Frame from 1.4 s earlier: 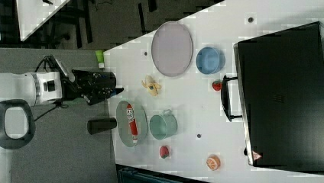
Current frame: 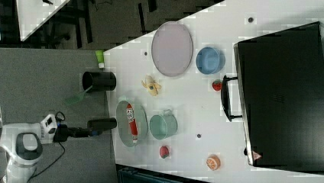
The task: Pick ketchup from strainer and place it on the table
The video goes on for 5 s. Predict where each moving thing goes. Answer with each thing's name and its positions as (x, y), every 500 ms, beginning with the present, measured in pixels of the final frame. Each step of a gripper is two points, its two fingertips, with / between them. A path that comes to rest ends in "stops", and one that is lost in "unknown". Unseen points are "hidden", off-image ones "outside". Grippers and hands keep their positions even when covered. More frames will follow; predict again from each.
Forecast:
red ketchup bottle: (132, 122) (132, 122) (132, 122) (132, 122) (131, 120) (123, 115) (112, 108) (107, 101) (142, 99) (178, 96) (186, 94)
dark red toy strawberry: (217, 85) (217, 85) (217, 85) (217, 85) (217, 85) (217, 85) (217, 85) (217, 85) (217, 85) (217, 85) (221, 78)
black robot gripper: (102, 132)/(99, 130) (114, 127)/(111, 125) (126, 125)/(122, 123) (137, 127)/(134, 125) (136, 123)/(133, 122) (130, 118)/(123, 117) (120, 113)/(109, 111) (115, 108)/(100, 105) (149, 108)/(136, 101) (182, 109)/(171, 97) (187, 115)/(176, 100)

